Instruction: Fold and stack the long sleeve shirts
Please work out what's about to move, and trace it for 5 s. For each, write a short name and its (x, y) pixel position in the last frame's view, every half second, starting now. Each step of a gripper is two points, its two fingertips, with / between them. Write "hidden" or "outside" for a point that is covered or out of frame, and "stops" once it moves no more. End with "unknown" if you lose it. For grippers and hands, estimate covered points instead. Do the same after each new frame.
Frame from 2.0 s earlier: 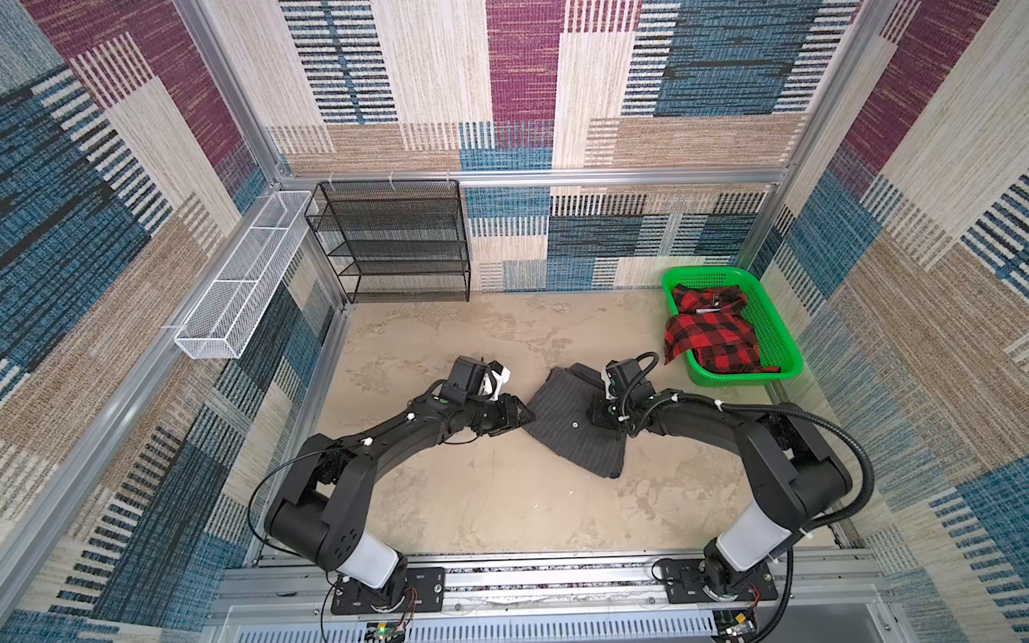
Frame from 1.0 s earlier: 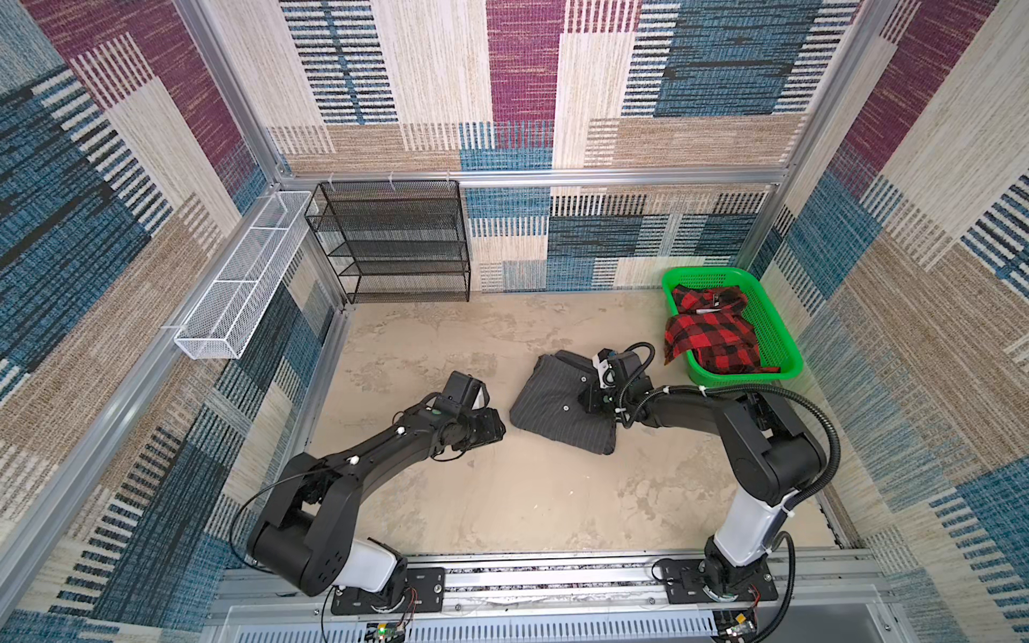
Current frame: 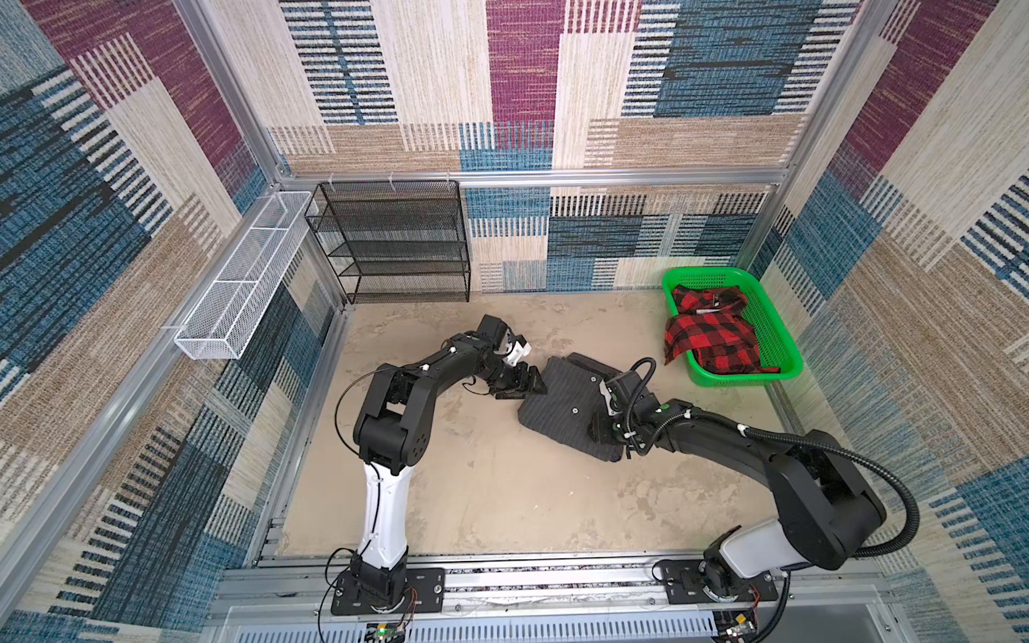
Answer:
dark grey folded shirt: (572, 407) (572, 399) (573, 396) (556, 387) (484, 400) (439, 388) (462, 378) (482, 398) (484, 400) (485, 399) (497, 404)
robot's left gripper: (526, 396)/(547, 392) (537, 398)/(557, 396) (550, 396)/(555, 395) (533, 384)/(535, 384) (472, 385)/(474, 386) (406, 376)/(408, 377) (464, 374)/(489, 395) (489, 361)/(525, 373) (448, 415)/(449, 415) (464, 433)/(465, 432) (474, 430)/(474, 430)
robot's right gripper: (589, 431)/(606, 431) (592, 423)/(603, 424) (590, 421)/(600, 421) (587, 401)/(608, 401) (586, 396)/(608, 395) (585, 396)/(606, 392) (593, 399)/(614, 395) (592, 395)/(611, 391) (523, 375)/(534, 372) (518, 416)/(525, 414) (533, 422)/(542, 420)

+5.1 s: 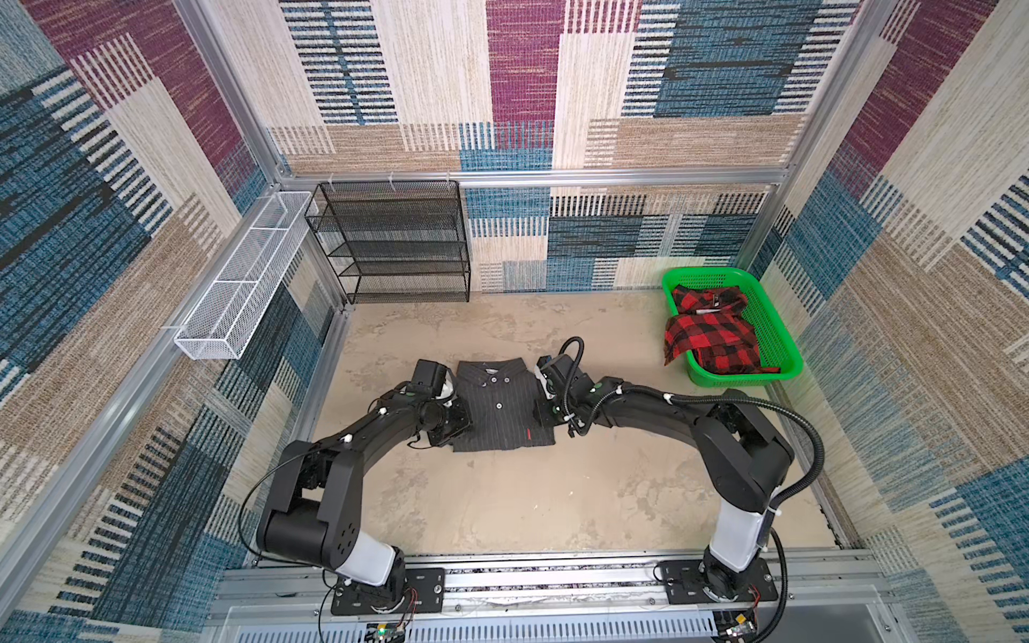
dark grey folded shirt: (500, 405) (500, 405) (505, 403) (502, 403) (503, 405) (502, 405) (478, 399) (448, 388) (437, 382) (437, 381) (421, 373)
robot's left gripper: (472, 428)/(472, 428) (465, 416)/(465, 416) (467, 429)/(468, 429) (462, 408)/(463, 408) (491, 422)/(524, 411) (489, 437)/(523, 433) (469, 436)/(502, 431) (428, 410)/(461, 405) (467, 399)/(480, 398) (507, 402)/(507, 402) (471, 404)/(472, 404)
robot's right gripper: (534, 414)/(545, 412) (516, 394)/(526, 392) (526, 393)/(534, 393) (538, 380)/(548, 379) (573, 381)/(587, 381) (595, 388)/(609, 389) (592, 383)/(606, 383) stops

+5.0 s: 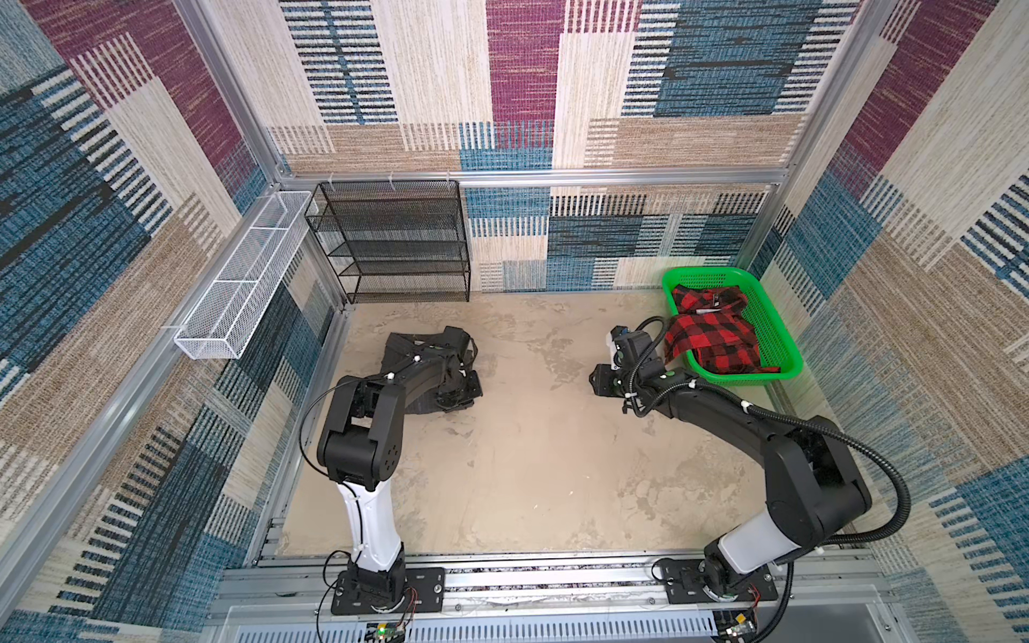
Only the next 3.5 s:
dark grey folded shirt: (421, 373) (397, 362) (388, 358) stops
robot's left gripper: (471, 404)/(472, 404) (446, 389)/(446, 389) (423, 381)/(451, 371) (396, 383)/(437, 371) (358, 432)/(401, 415) (371, 405)/(412, 396) (378, 396)/(417, 389) (380, 390)/(419, 383)
robot's right gripper: (590, 379)/(604, 380) (590, 378)/(604, 379) (589, 380)/(613, 383) (621, 373)/(660, 376) (665, 398)/(709, 403) (684, 386)/(727, 395) (670, 371)/(712, 374) (666, 375)/(707, 377)

